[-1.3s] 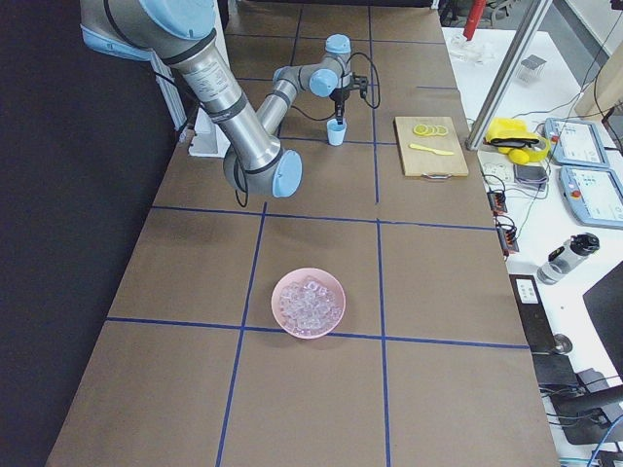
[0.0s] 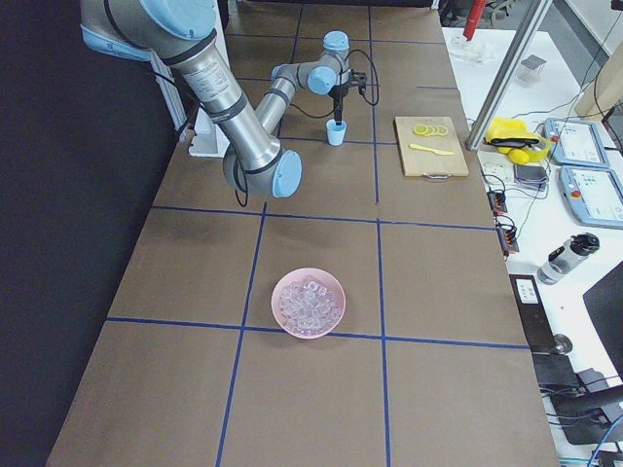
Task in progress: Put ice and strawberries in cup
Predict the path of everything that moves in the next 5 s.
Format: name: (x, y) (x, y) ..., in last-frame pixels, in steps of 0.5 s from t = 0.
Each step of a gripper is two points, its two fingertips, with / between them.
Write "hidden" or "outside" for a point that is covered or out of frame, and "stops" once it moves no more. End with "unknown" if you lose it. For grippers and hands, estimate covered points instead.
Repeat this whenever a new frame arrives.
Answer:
small red strawberry: hidden hidden hidden (338, 59) (338, 59) (338, 59) (338, 59) (338, 59) (339, 61) (344, 65) (349, 70)
robot's left gripper: outside (354, 6)/(354, 14) (344, 30)/(345, 39) (339, 46)/(340, 55) (338, 52)/(339, 61) (339, 54)/(340, 63) (339, 55)/(340, 63) (339, 57)/(340, 62) (339, 58)/(340, 61) (344, 59)/(344, 62) (352, 67)/(354, 71)
robot's right gripper: (341, 106)/(340, 122) (359, 103)/(357, 123) (377, 135)/(380, 157) (378, 192)/(387, 219) (368, 220)/(377, 249) (366, 223)/(375, 251) (366, 222)/(375, 251) (365, 219)/(374, 248) (364, 219)/(373, 248) (356, 233)/(364, 262) (351, 268)/(361, 299)

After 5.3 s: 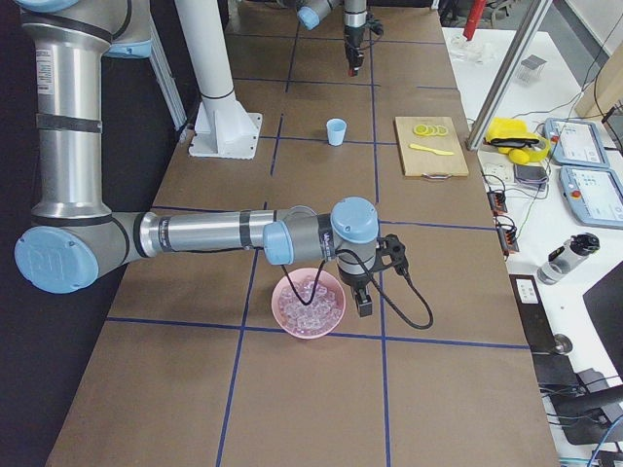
small red strawberry: (351, 73) (347, 89) (342, 105) (338, 119) hidden hidden hidden hidden hidden hidden hidden
robot's left gripper: (352, 78)/(355, 81) (343, 106)/(345, 109) (340, 116)/(343, 120) (337, 119)/(340, 122) (335, 117)/(339, 124) (336, 109)/(343, 119) (342, 84)/(346, 95) (356, 53)/(356, 65) (367, 22)/(365, 33) outside/(366, 8) outside
robot's right gripper: (352, 280)/(362, 314) (350, 280)/(359, 314) (349, 279)/(358, 314) (349, 279)/(358, 313) (349, 279)/(358, 314) (349, 281)/(357, 315) (345, 290)/(350, 325) (343, 292)/(345, 328) (340, 295)/(341, 331) (341, 295)/(342, 331) (345, 291)/(347, 327)

